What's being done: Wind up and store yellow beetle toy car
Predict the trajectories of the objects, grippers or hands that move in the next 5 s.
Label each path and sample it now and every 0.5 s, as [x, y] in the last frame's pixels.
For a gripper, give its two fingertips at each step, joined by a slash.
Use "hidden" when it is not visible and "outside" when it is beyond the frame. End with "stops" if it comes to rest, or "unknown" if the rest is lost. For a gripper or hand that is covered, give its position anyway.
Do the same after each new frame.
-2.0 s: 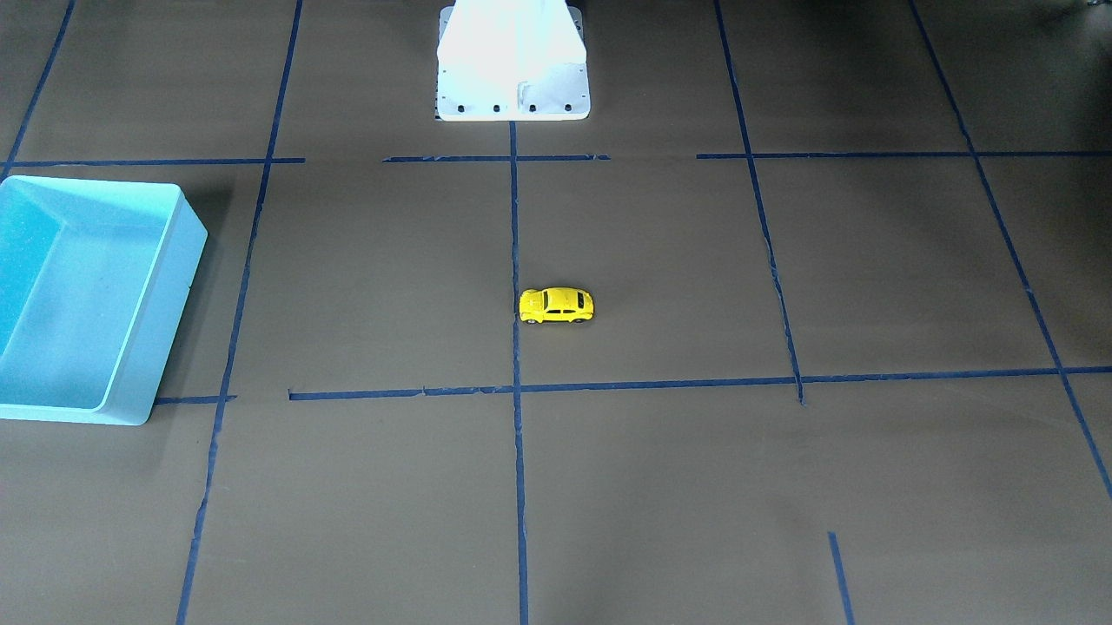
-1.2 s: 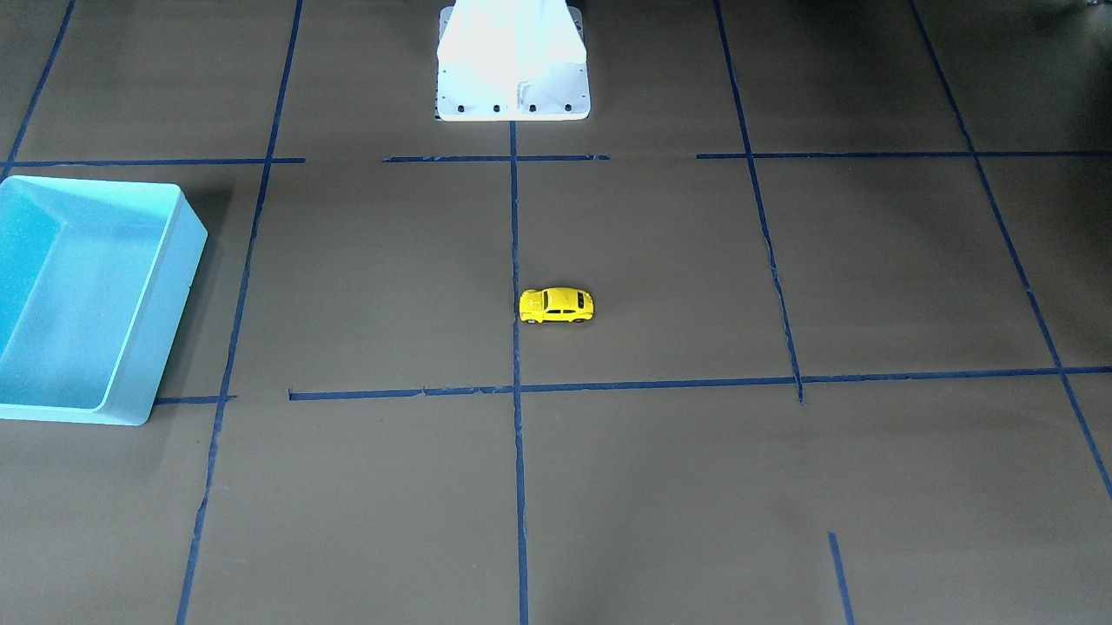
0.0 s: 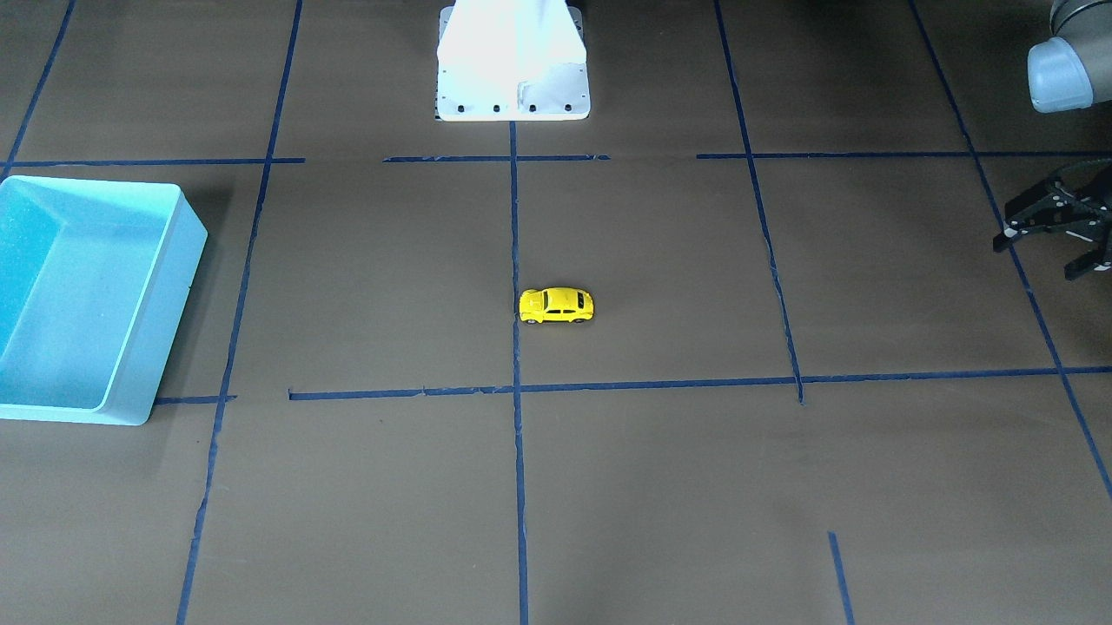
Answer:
robot's left gripper: [1066, 275]/[999, 249] [914, 230]/[856, 184] [724, 241]/[678, 180] [616, 293]/[582, 228] [586, 281]/[576, 219] [552, 303]/[551, 245] [520, 312]/[521, 258] [524, 316]/[525, 264] [527, 328]/[529, 277] [526, 324]/[528, 276] [526, 317]/[528, 289]

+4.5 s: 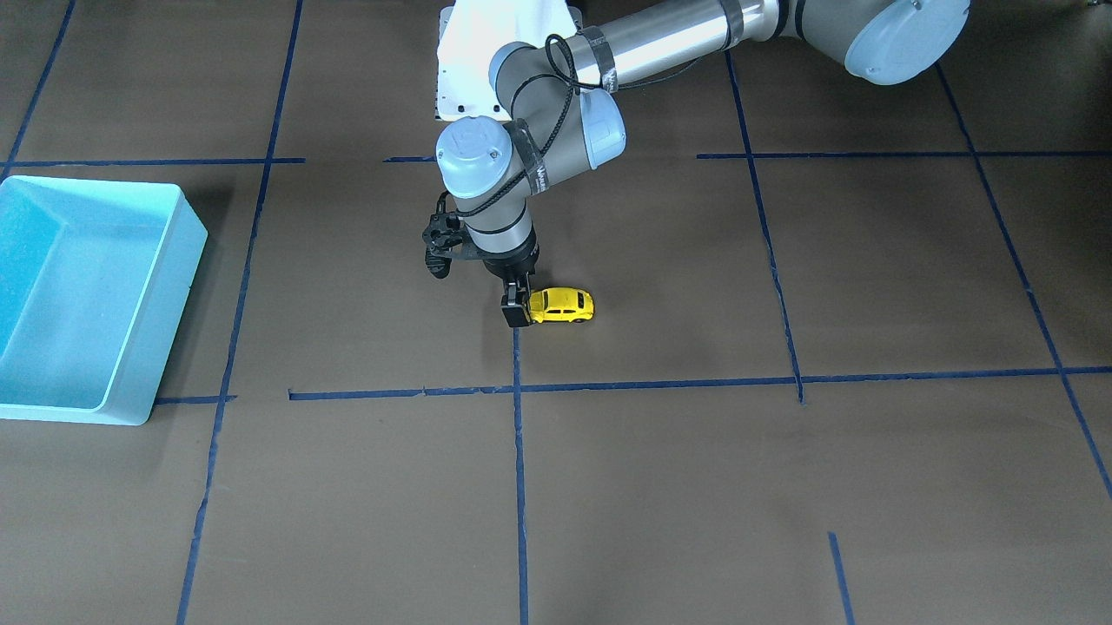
yellow beetle toy car: [556, 306] [553, 304] [550, 303] [537, 306] [518, 311] [518, 313] [519, 315] [523, 316] [531, 316] [540, 316] [550, 316]
robot's left gripper: [526, 324]/[528, 276] [526, 317]/[528, 289] [521, 318]/[522, 289] [489, 318]/[487, 288] [484, 326]/[482, 296] [485, 330]/[483, 301] [487, 329]/[485, 300] [489, 329]/[487, 300] [497, 331]/[494, 302] [506, 333]/[503, 304] [517, 332]/[514, 304]

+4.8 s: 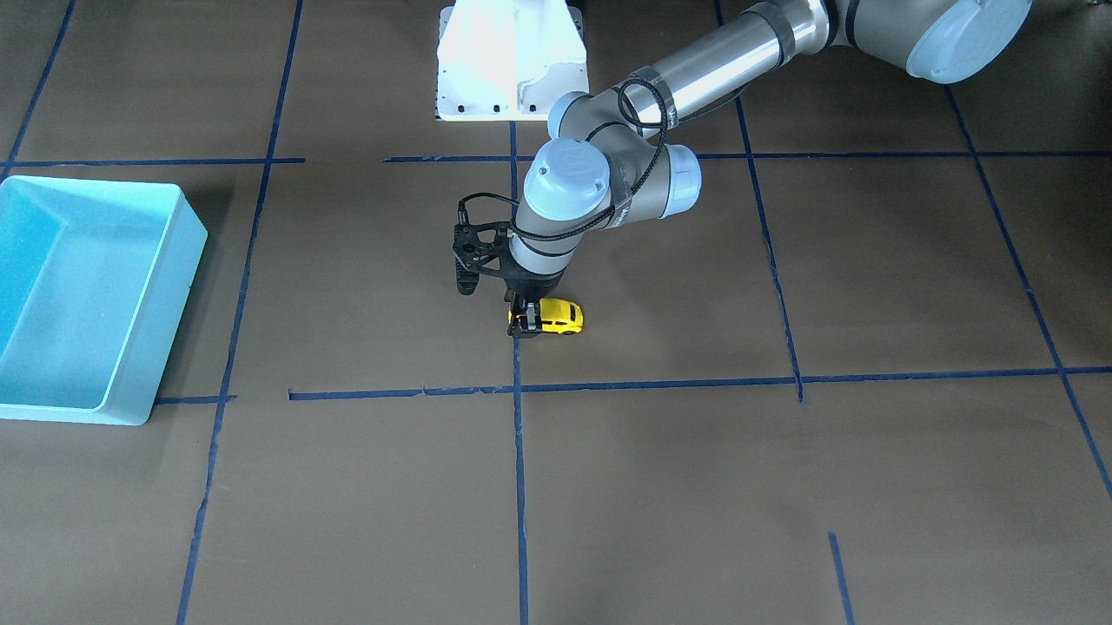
yellow beetle toy car: [546, 316] [558, 315] [570, 315] [582, 314] [594, 312] [603, 312] [553, 311] [473, 309] [326, 309] [228, 309] [228, 309]
robot's left gripper: [513, 333]/[511, 304] [524, 332]/[521, 303] [536, 332]/[533, 304] [549, 333]/[545, 305] [562, 332]/[558, 303] [572, 330]/[568, 302] [574, 334]/[569, 296] [579, 341]/[573, 289] [582, 343]/[576, 290] [678, 381]/[655, 325] [857, 416]/[805, 359]

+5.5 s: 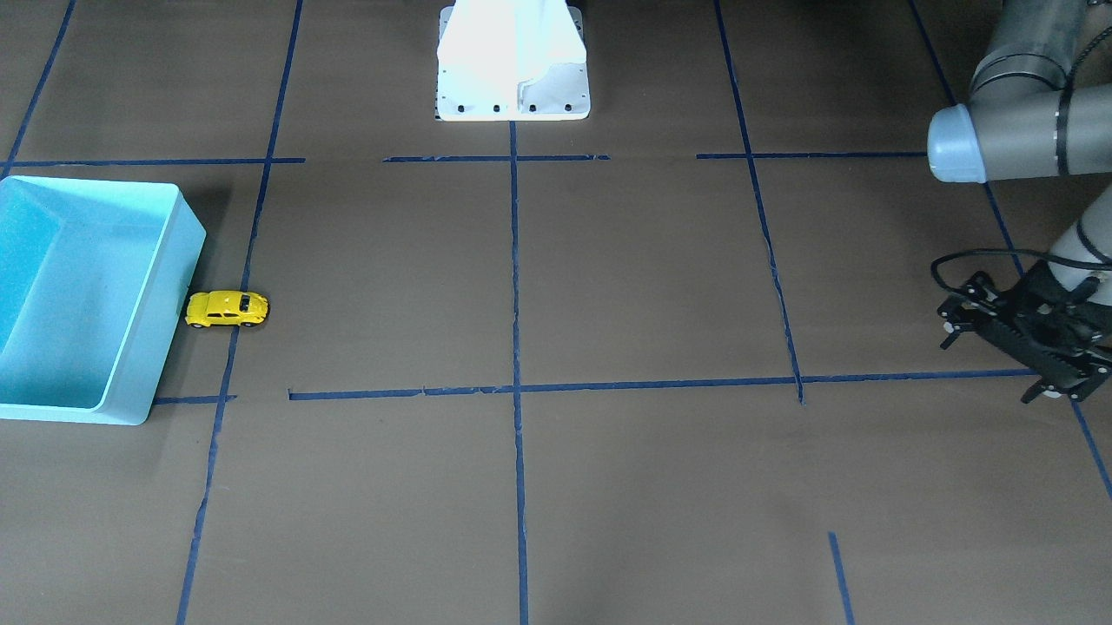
robot's left gripper: [1024, 398]/[949, 349] outside/[1076, 299] outside outside outside stops
robot's right gripper: outside outside outside outside [124, 218]/[80, 281] [171, 253]/[141, 313] [207, 267]/[187, 324] [220, 279]/[204, 335] [235, 284]/[221, 339] [240, 282]/[229, 335] [245, 292]/[240, 319]

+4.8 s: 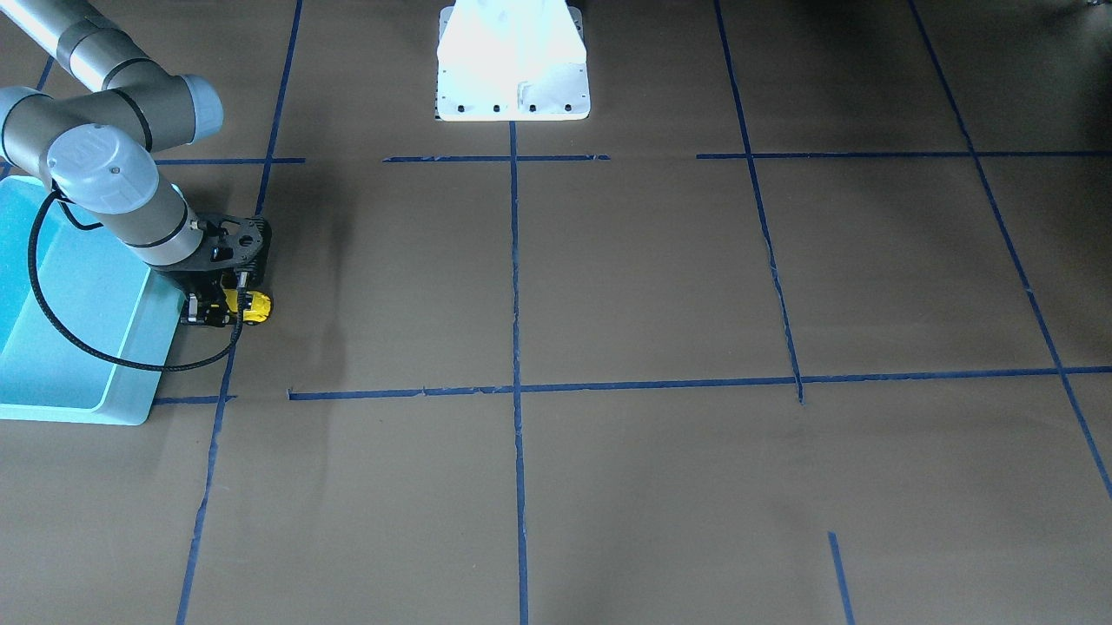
yellow beetle toy car: [231, 307] [239, 280] [216, 261] [128, 256] [40, 252] [69, 267] [98, 281] [108, 280] stops
robot's right gripper: [242, 294]/[236, 322] [262, 278]/[257, 306] [228, 233]/[219, 263] [98, 217]/[88, 248] [51, 237]/[39, 267] [96, 280]/[86, 307] [128, 283]/[119, 309] [125, 269]/[115, 295] [119, 262]/[110, 288] [120, 253]/[106, 293] [113, 245]/[91, 298]

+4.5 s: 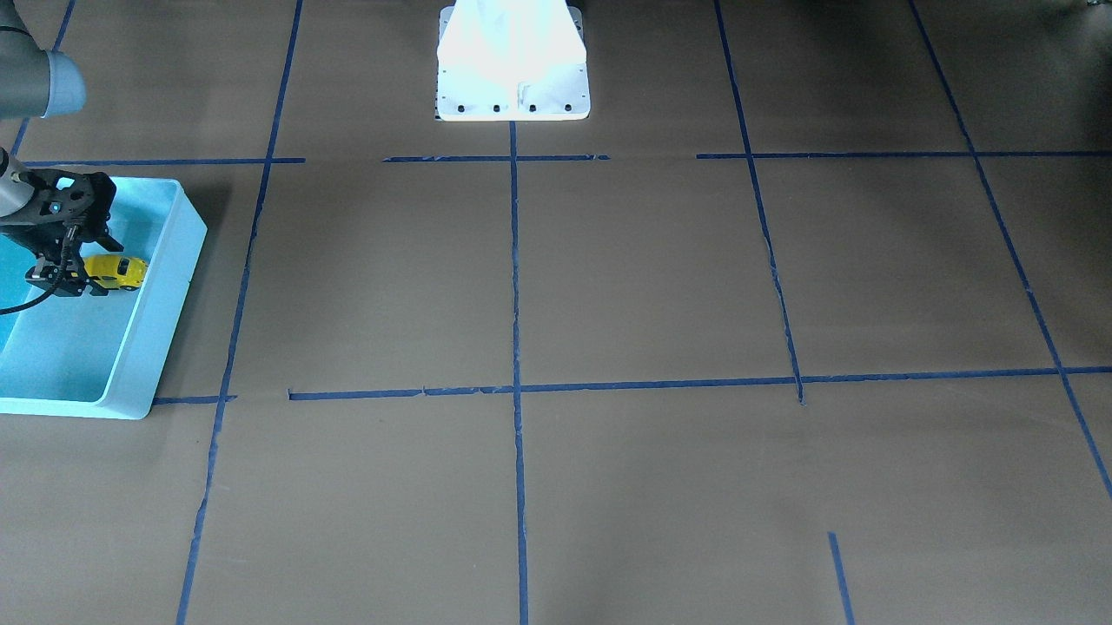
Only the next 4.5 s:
robot's right gripper: [120, 253]/[106, 293] [113, 245]/[91, 298] [68, 222]/[26, 280] [1, 215]/outside outside outside outside outside outside outside

